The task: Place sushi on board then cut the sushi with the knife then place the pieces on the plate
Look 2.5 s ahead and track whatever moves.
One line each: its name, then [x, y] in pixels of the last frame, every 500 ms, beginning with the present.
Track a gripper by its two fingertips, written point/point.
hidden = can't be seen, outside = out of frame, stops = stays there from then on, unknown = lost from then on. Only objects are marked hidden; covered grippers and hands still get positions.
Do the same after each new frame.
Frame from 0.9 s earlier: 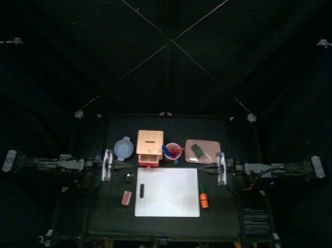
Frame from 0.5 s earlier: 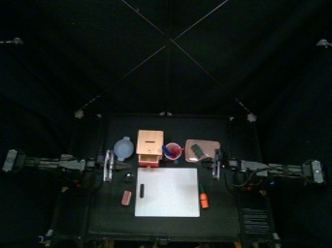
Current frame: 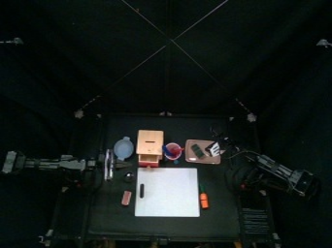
dark green sushi roll: [198, 151] [198, 151] [198, 151] [198, 151] [203, 162] [191, 179]
robot's right gripper: [203, 150]/[209, 146] [194, 153]/[201, 146] [193, 154]/[200, 147] [193, 153]/[199, 148] [201, 166]/[208, 162] [185, 181]/[193, 180]

